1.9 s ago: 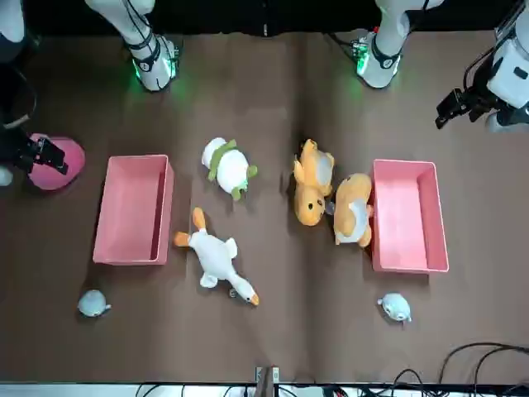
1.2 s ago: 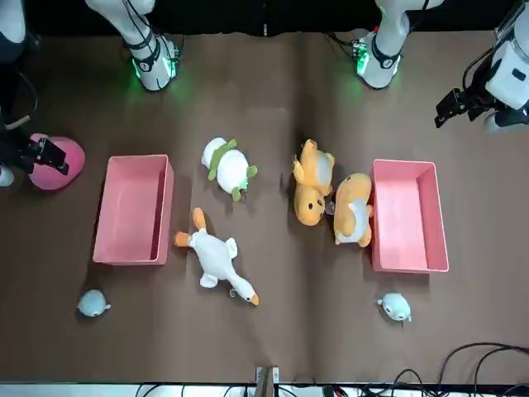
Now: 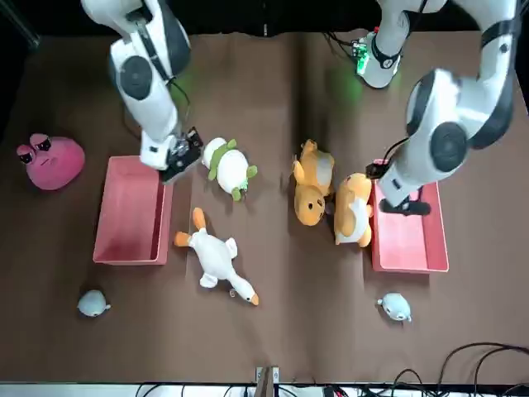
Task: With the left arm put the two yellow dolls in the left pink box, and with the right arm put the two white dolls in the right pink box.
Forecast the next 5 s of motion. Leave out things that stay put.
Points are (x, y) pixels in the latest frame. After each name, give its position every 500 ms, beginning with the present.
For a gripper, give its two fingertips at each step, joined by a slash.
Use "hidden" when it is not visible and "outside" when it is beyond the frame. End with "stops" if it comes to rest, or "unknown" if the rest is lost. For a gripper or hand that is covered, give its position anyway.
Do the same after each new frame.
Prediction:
white and green plush turtle: (228, 168) (228, 168) (228, 168) (228, 169) (226, 167) (205, 169) (162, 178) (141, 184) (140, 189) stops
yellow plush hamster: (353, 211) (353, 211) (353, 211) (353, 211) (355, 208) (373, 204) (406, 202) (419, 206) (411, 216) (414, 222) (416, 224)
left gripper: (195, 155)/(202, 143) (211, 165)/(224, 150) (221, 172)/(241, 156) (222, 172)/(240, 158) (222, 170)/(238, 158) (199, 170)/(215, 157) (156, 174)/(168, 160) (134, 179)/(146, 164) (132, 187)/(143, 171) (130, 185)/(142, 165) (152, 189)/(166, 170)
right gripper: (367, 177)/(369, 166) (346, 192)/(366, 190) (335, 208)/(367, 212) (339, 208)/(364, 213) (344, 205)/(365, 210) (366, 203)/(381, 204) (405, 208)/(412, 200) (420, 215)/(422, 201) (408, 218)/(409, 204) (383, 210)/(384, 198) (332, 193)/(335, 180)

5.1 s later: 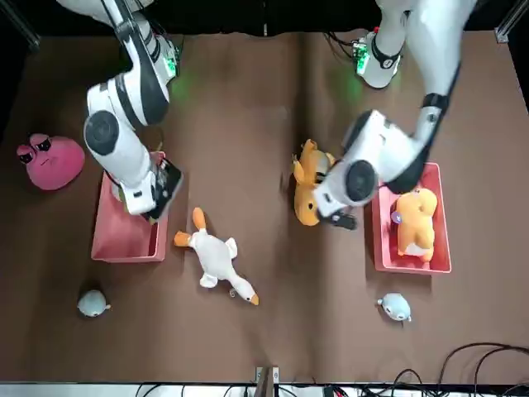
white plush goose: (216, 257) (216, 257) (216, 257) (216, 258) (191, 244) (153, 222) (121, 203) (127, 207) stops
yellow plush dragon: (312, 182) (312, 182) (312, 182) (324, 181) (348, 179) (378, 176) (404, 176) (401, 182) (400, 188) stops
left gripper: (160, 191)/(175, 174) (188, 244)/(200, 226) (203, 259)/(218, 240) (205, 259)/(219, 244) (182, 244)/(191, 229) (145, 221)/(149, 204) (115, 201)/(113, 183) (127, 212)/(125, 195) (128, 214)/(123, 195) (109, 199)/(104, 179) (86, 188)/(82, 168)
right gripper: (315, 187)/(319, 174) (294, 190)/(318, 197) (296, 193)/(320, 201) (309, 193)/(329, 201) (333, 196)/(352, 201) (363, 201)/(383, 202) (389, 206)/(409, 204) (385, 213)/(407, 211) (384, 220)/(407, 216) (396, 216)/(401, 207) (422, 187)/(423, 173)

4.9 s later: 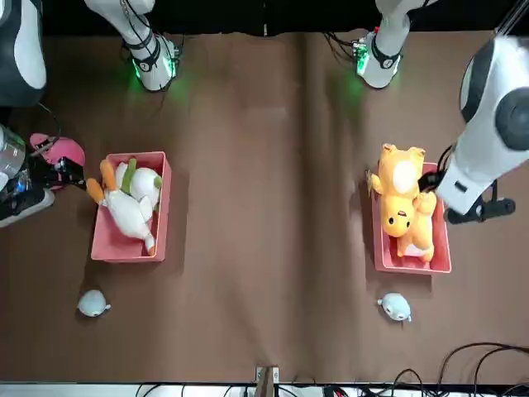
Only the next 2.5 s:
left gripper: (85, 189)/(82, 168) (85, 182)/(81, 163) (74, 173)/(70, 153) (64, 169)/(61, 149) (60, 171)/(57, 151) (60, 172)/(56, 152)
right gripper: (419, 190)/(422, 177) (435, 164)/(434, 150) (444, 141)/(445, 124) (450, 130)/(451, 112) (453, 135)/(455, 117) (456, 139)/(458, 121)

